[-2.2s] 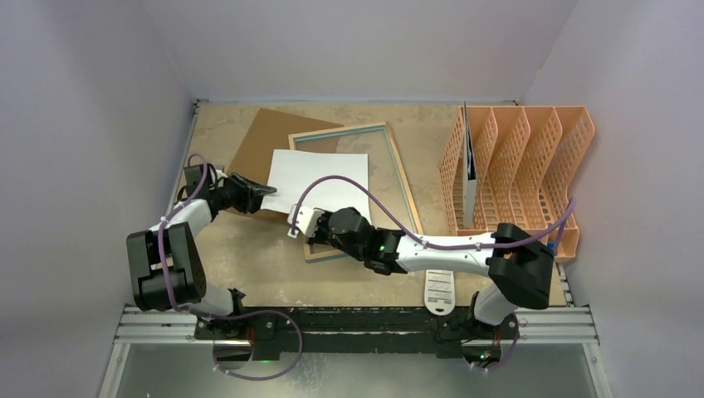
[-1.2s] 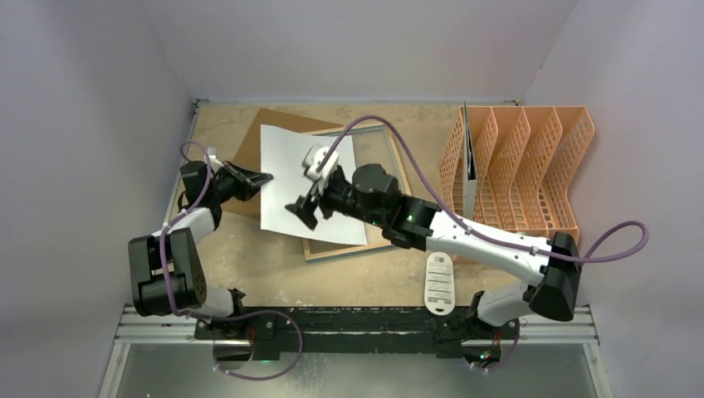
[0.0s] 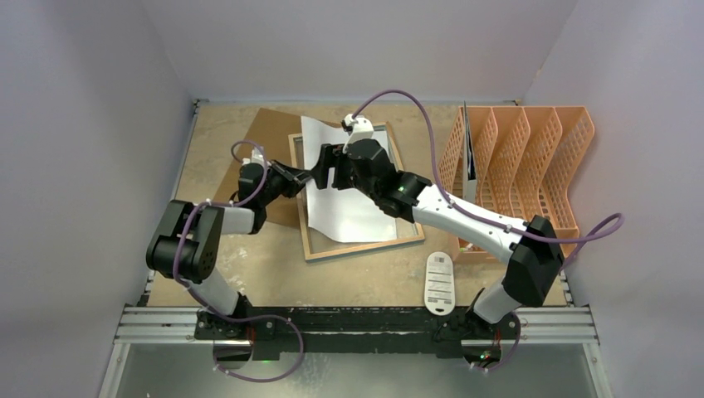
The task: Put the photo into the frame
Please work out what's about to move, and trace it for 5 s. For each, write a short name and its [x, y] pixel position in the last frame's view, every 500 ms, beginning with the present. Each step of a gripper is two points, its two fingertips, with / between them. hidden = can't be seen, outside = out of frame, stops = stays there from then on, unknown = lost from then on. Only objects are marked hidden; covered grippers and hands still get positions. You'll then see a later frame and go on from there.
robot's left gripper: [314, 172]/[314, 171] [305, 163]/[306, 162] [313, 177]/[313, 176] [315, 181]/[315, 180] [316, 183]/[317, 180] [301, 185]/[312, 168] [291, 198]/[305, 184] [300, 205]/[306, 198] [305, 219]/[311, 214] [308, 229]/[314, 223] [267, 185]/[280, 176]
robot's right gripper: [313, 171]/[337, 167] [314, 170]/[338, 166] [314, 170]/[338, 166] [313, 173]/[338, 170] [313, 174]/[338, 171] [313, 174]/[337, 171] [313, 174]/[337, 172] [308, 183]/[331, 180] [302, 205]/[319, 201] [310, 213]/[326, 210] [307, 200]/[323, 197]

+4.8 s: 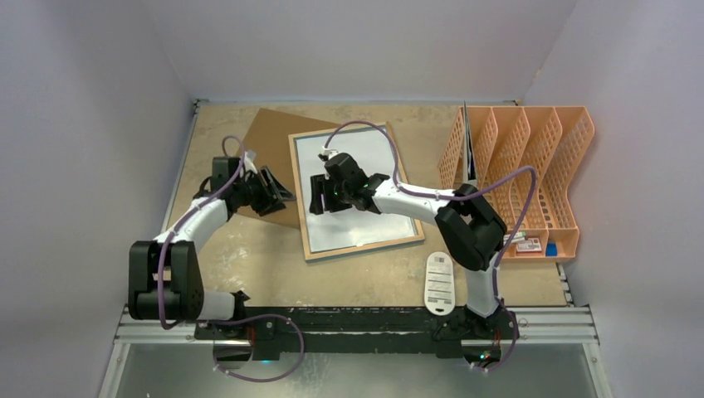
white photo sheet: [352, 189] [352, 189] [353, 189] [363, 187] [371, 186] stops
wooden picture frame: [352, 189] [352, 189] [353, 189] [363, 188] [371, 187] stops
brown backing board: [280, 167] [280, 167] [280, 167] [280, 167] [280, 167] [280, 167] [280, 167] [279, 166] [264, 173] [253, 181] [251, 184]
robot's left gripper: [285, 204]/[294, 197] [249, 181]/[261, 172] [252, 195]/[258, 187] [246, 195]/[252, 187] [235, 193]/[244, 183] [216, 170]/[237, 159] [216, 176]/[237, 167] [221, 177]/[237, 168] [212, 195]/[225, 186] [205, 227]/[221, 213] [194, 204]/[216, 186]
robot's right gripper: [312, 209]/[328, 206] [280, 181]/[294, 177] [268, 191]/[282, 187] [285, 186]/[300, 182] [293, 182]/[312, 178] [290, 188]/[310, 188] [294, 205]/[314, 206] [290, 208]/[310, 211] [288, 213]/[308, 211] [289, 205]/[307, 201] [287, 182]/[308, 177]

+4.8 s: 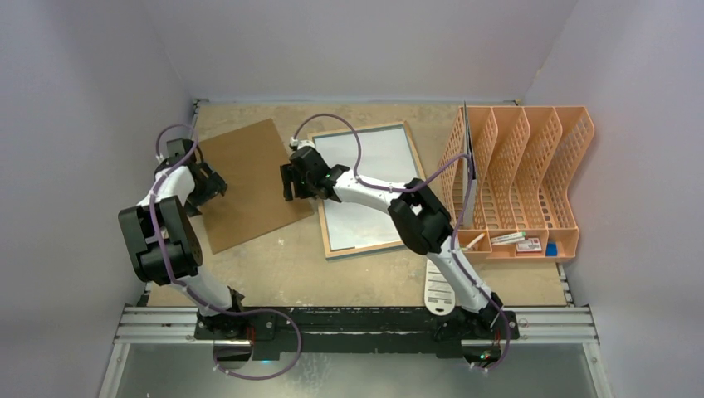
brown backing board: [251, 184] [251, 184] [251, 184] [246, 176] [247, 173] [261, 183] [271, 192] stops
robot's left gripper: [200, 212]/[221, 194] [190, 207]/[212, 190] [198, 204]/[213, 188] [200, 200]/[211, 186] [209, 196]/[219, 183] [223, 196]/[233, 184] [254, 200]/[265, 189] [219, 176]/[240, 159] [213, 188]/[230, 172] [224, 182]/[235, 169] [226, 180]/[236, 168]
robot's right gripper: [287, 193]/[306, 189] [278, 168]/[298, 162] [278, 177]/[295, 172] [279, 177]/[293, 175] [262, 153]/[275, 151] [293, 188]/[305, 187] [308, 185]/[320, 186] [311, 166]/[329, 170] [311, 166]/[323, 168] [309, 168]/[322, 170] [305, 159]/[314, 163]

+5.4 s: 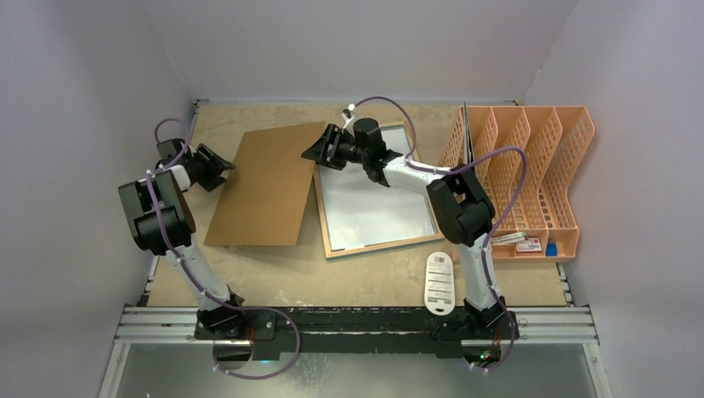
white photo sheet: [372, 187] [372, 187] [372, 187] [372, 187] [372, 187] [372, 187] [372, 187] [363, 189] [343, 194] [334, 196] [334, 196]
wooden picture frame: [372, 188] [372, 188] [372, 188] [372, 188] [372, 188] [372, 188] [372, 188] [363, 190] [343, 194] [334, 196] [334, 196]
brown backing board: [267, 186] [267, 185] [269, 188] [271, 185] [323, 117] [359, 105] [385, 110] [382, 116] [371, 126] [360, 132] [367, 143]
robot's left gripper: [227, 179]/[235, 167] [234, 182]/[240, 169] [235, 182]/[241, 170] [235, 186]/[242, 172] [239, 174]/[251, 161] [303, 184]/[318, 177] [313, 193]/[322, 191] [311, 193]/[319, 192] [277, 197]/[286, 195] [266, 185]/[284, 181] [264, 172]/[284, 167]
robot's right gripper: [301, 157]/[312, 162] [279, 168]/[292, 173] [290, 176]/[299, 179] [298, 171]/[298, 171] [338, 115]/[338, 115] [393, 92]/[393, 92] [401, 94]/[401, 94] [400, 100]/[400, 100] [387, 104]/[387, 104] [374, 107]/[374, 107] [369, 113]/[369, 113]

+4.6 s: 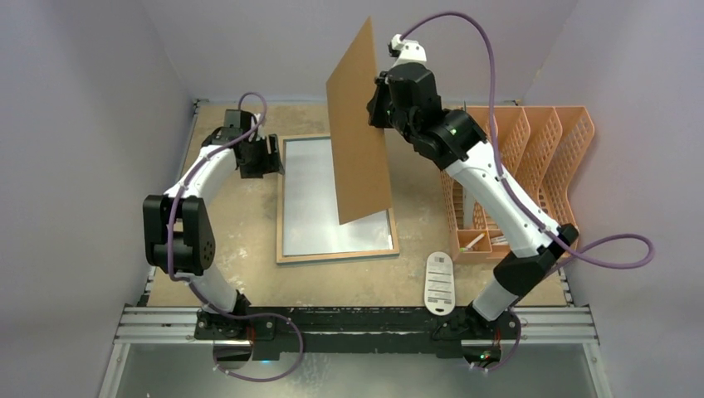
brown backing board: [359, 130] [370, 148] [397, 152] [409, 157] [397, 165] [384, 173] [376, 178] [375, 177] [373, 176] [370, 178] [367, 184]
robot's left gripper: [263, 175]/[283, 172] [264, 169]/[284, 164] [269, 169]/[289, 163] [275, 167]/[293, 160] [287, 168]/[301, 157] [288, 134]/[297, 121] [318, 115]/[325, 104] [327, 118]/[330, 113] [328, 124]/[331, 120] [332, 133]/[333, 131] [323, 138]/[324, 137]
robot's right gripper: [371, 104]/[371, 104] [375, 117]/[375, 117] [410, 112]/[410, 112] [396, 125]/[396, 125] [350, 149]/[350, 149] [347, 154]/[347, 154] [350, 155]/[350, 155] [347, 156]/[347, 156] [345, 157]/[347, 156] [310, 168]/[335, 156] [343, 139]/[369, 139]

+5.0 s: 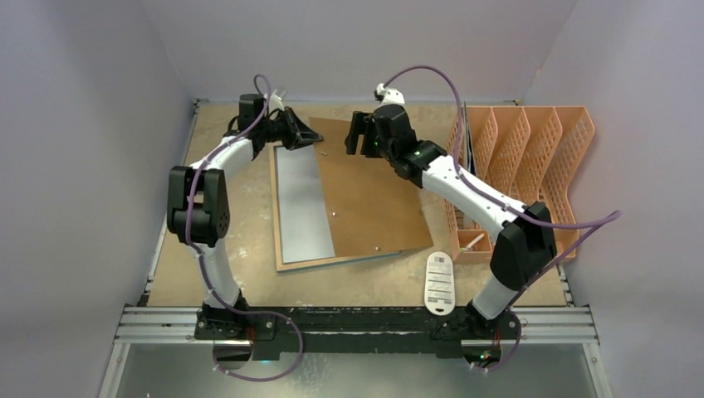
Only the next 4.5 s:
brown backing board: [366, 185] [351, 196] [341, 199] [343, 200] [346, 201] [347, 201] [347, 201] [339, 197] [334, 195] [333, 195]
robot's left gripper: [321, 139]/[322, 138] [300, 150]/[300, 149] [287, 161]/[288, 160] [286, 168]/[288, 166] [289, 170]/[291, 167] [293, 171]/[296, 167] [290, 172]/[296, 166] [288, 164]/[293, 159] [282, 158]/[288, 153] [265, 157]/[281, 147]
robot's right gripper: [346, 141]/[372, 142] [354, 148]/[378, 153] [363, 167]/[389, 173] [366, 179]/[392, 184] [365, 182]/[388, 184] [367, 169]/[392, 172] [380, 193]/[404, 195] [373, 194]/[391, 196] [367, 190]/[385, 192] [366, 186]/[384, 188]

